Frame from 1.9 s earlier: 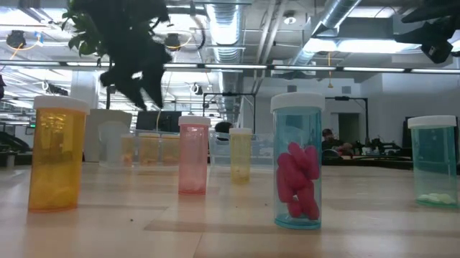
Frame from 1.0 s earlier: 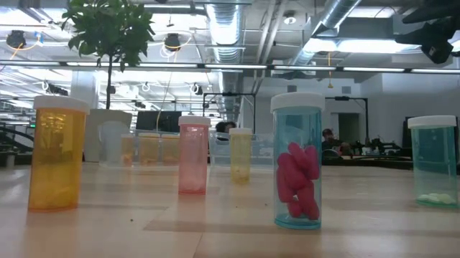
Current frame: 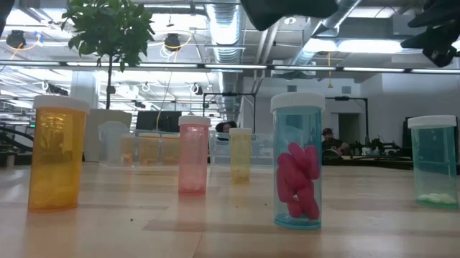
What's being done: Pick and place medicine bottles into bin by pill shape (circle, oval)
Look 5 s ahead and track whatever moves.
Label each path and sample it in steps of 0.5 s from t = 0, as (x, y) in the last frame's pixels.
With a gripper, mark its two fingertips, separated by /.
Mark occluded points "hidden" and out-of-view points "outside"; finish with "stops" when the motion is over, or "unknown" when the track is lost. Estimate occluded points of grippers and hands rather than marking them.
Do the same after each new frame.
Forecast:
blue bottle with pink oval pills: (298, 161) (298, 161) (298, 161) (298, 161) (298, 161) (298, 161) (298, 160) (296, 159) (291, 160) (287, 161) (287, 161)
robot's left gripper: (333, 11)/outside (332, 47)/outside (325, 88)/(312, 50) (317, 93)/(301, 64) (321, 102)/(305, 78) (322, 104)/(307, 83) (320, 102)/(309, 87) (319, 95)/(317, 92) (317, 96)/(317, 96) (304, 101)/(299, 93) (289, 90)/(278, 78)

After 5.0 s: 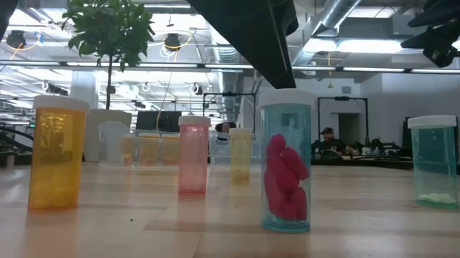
robot's left gripper: (289, 90)/(278, 78) (288, 92)/(268, 75) (286, 93)/(262, 73) (296, 88)/(272, 68) (298, 86)/(274, 63) (308, 81)/(289, 54) (325, 71)/(307, 30) (332, 64)/(315, 18) (336, 62)/(322, 15) (346, 87)/(333, 40) (326, 98)/(307, 65)

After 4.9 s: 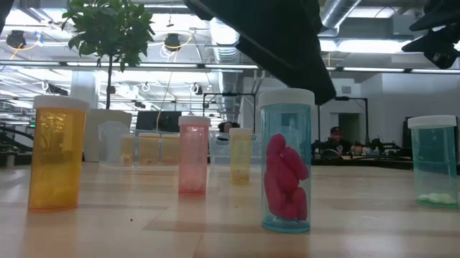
blue bottle with pink oval pills: (287, 161) (287, 161) (280, 155) (244, 128) (208, 101) (177, 84) (169, 112) (162, 135) (162, 141) (162, 147) (162, 149)
robot's left gripper: (328, 95)/(309, 59) (321, 119)/(301, 99) (309, 119)/(297, 110) (294, 78)/(284, 67) (235, 37)/(233, 31) (169, 84)/(171, 82) (153, 114)/(155, 114) (165, 126)/(168, 127) (167, 134)/(170, 135) (166, 136)/(170, 136) (164, 141)/(168, 141)

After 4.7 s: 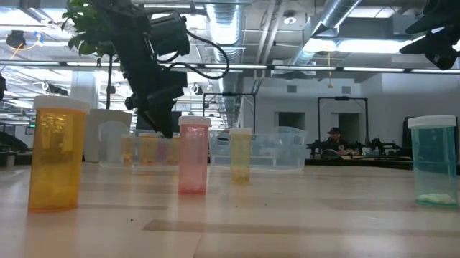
robot's left gripper: (166, 137)/(169, 138) (164, 141)/(169, 142) (166, 140)/(175, 141) (165, 132)/(175, 132) (166, 120)/(176, 118) (172, 92)/(181, 86) (188, 33)/(192, 11) (171, 5)/outside outside outside (136, 28)/outside

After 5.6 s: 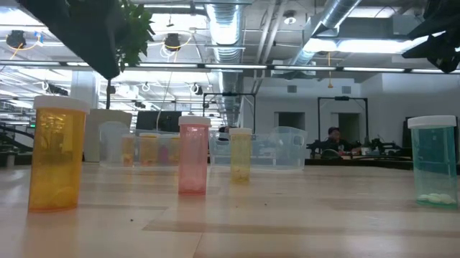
orange bottle with white cap: (57, 153) (57, 153) (57, 153) (57, 153) (59, 153) (64, 153) (86, 115) (113, 68) (157, 79) (206, 105) (245, 129)
robot's left gripper: (116, 75)/(69, 30) (117, 86)/(64, 50) (104, 115)/(34, 91) (107, 122)/(28, 103) (96, 121)/(43, 112) (86, 118)/(62, 114) (76, 100)/(57, 93) (116, 50)/(107, 42) (197, 47)/(199, 43) (232, 89)/(236, 88) (245, 120)/(249, 121)

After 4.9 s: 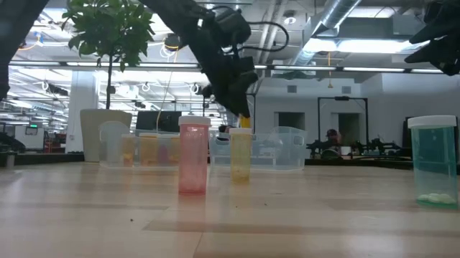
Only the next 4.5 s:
orange bottle with white cap: (245, 125) (243, 144) (242, 147) (241, 149) (241, 150) (243, 152) (248, 156) (252, 159) stops
robot's left gripper: (243, 116)/(247, 117) (244, 135)/(248, 137) (240, 140)/(244, 142) (240, 140)/(244, 141) (241, 140)/(244, 142) (241, 144)/(245, 146) (241, 146)/(245, 148) (244, 136)/(252, 139) (254, 135)/(259, 137) (254, 150)/(258, 154)

